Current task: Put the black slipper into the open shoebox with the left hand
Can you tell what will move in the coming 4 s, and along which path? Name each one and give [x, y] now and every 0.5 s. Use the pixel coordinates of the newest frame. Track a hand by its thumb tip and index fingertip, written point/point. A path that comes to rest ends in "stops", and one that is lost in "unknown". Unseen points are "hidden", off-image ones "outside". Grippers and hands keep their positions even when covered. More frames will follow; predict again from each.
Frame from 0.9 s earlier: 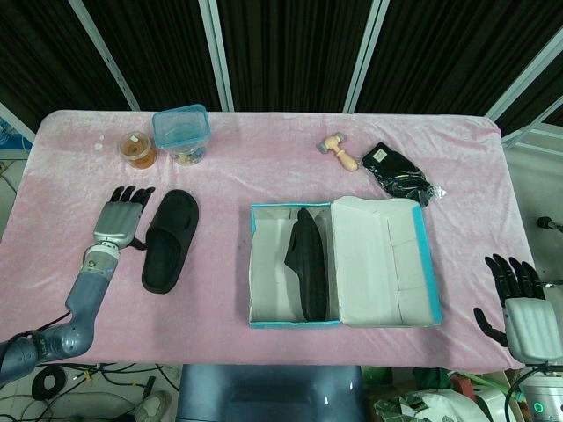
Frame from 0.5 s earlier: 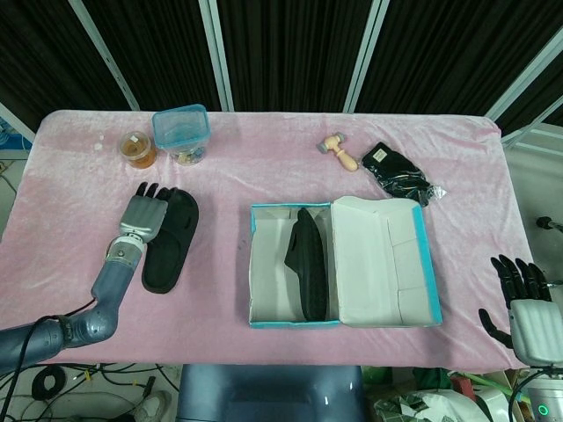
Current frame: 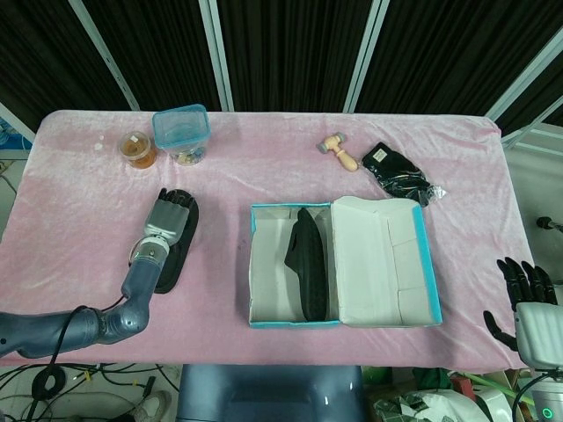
black slipper: [170, 240] [178, 247] [186, 246] [209, 236] [273, 246] [280, 250] [278, 263] [274, 272] [272, 272]
left robot hand: [171, 236]/[193, 198] [176, 235]/[199, 196] [181, 235]/[199, 187] [205, 235]/[210, 172] [267, 251]/[276, 181] [274, 257]/[286, 189] [271, 268]/[289, 204] [267, 273]/[287, 212] [259, 271]/[280, 211]
right robot hand: [486, 311]/[499, 260] [488, 311]/[501, 260] [487, 311]/[499, 260] [485, 310]/[496, 259] [494, 314]/[509, 263] stops

